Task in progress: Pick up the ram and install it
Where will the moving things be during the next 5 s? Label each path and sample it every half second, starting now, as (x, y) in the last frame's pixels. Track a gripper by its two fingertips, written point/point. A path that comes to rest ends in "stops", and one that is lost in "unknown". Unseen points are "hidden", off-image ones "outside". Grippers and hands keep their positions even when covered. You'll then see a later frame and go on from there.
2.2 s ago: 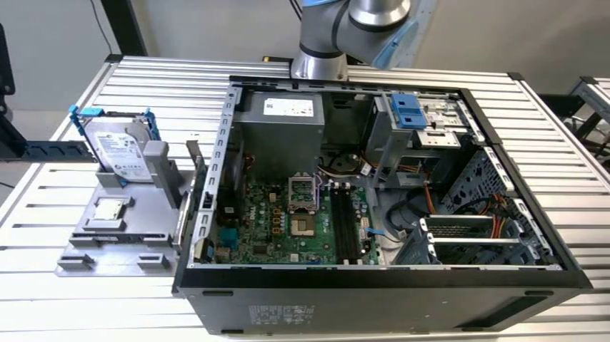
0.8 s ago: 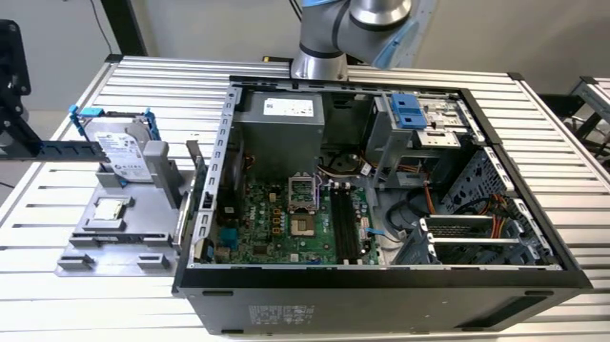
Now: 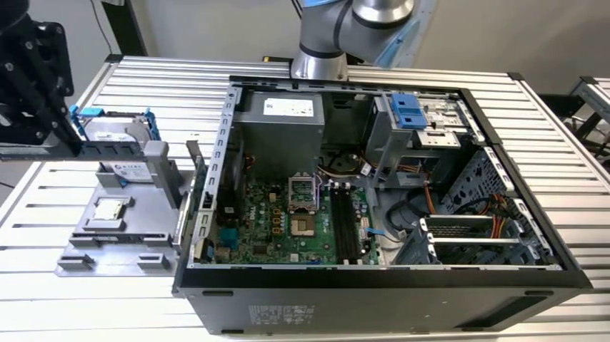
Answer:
RAM stick: (69, 152) (84, 152) (98, 153) (113, 153) (137, 154) (159, 156) (174, 157) (192, 159) (210, 161) (228, 163) (248, 164)
gripper: (72, 149)/(72, 149) (98, 150)/(98, 150) (107, 150)/(107, 150) (118, 151)/(118, 151) (142, 152)/(142, 152) (166, 154)/(166, 154) (183, 156)/(183, 156) (201, 157)/(201, 157) (214, 159)/(214, 159) (230, 161)/(230, 161) (252, 163)/(252, 163)

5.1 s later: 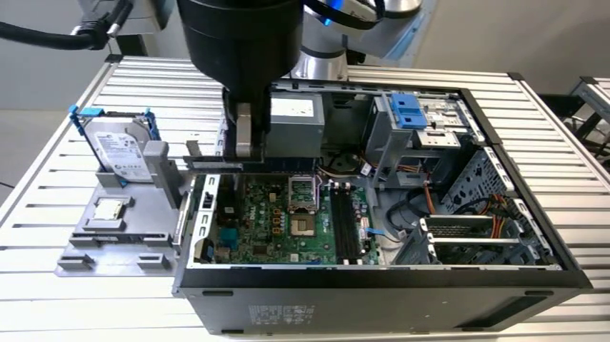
RAM stick: (252, 164) (269, 165) (286, 166) (302, 166) (313, 167) (323, 168) (334, 168) (344, 169) (347, 167) (351, 165) (354, 162)
gripper: (257, 164)/(257, 164) (276, 164)/(276, 164) (293, 165)/(293, 165) (308, 165)/(308, 165) (323, 166)/(323, 166) (336, 166)/(336, 166) (344, 167)/(344, 167) (348, 169)/(348, 169) (352, 168)/(352, 168) (356, 165)/(356, 165) (357, 161)/(357, 161)

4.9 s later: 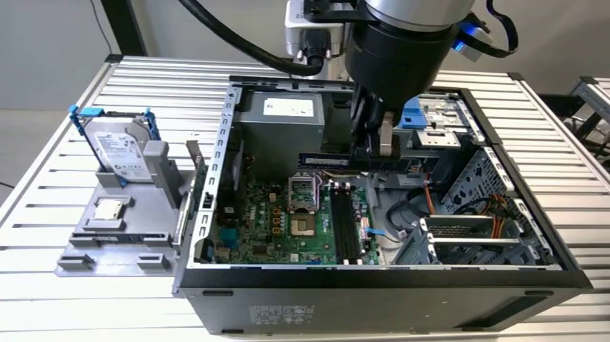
RAM stick: (354, 163) (354, 157) (355, 151) (356, 146) (360, 142) (366, 138) (370, 138) stops
gripper: (357, 162)/(357, 162) (357, 156)/(357, 156) (357, 151)/(357, 151) (358, 145)/(358, 145) (362, 141)/(362, 141) (368, 138)/(368, 138) (373, 138)/(373, 138) stops

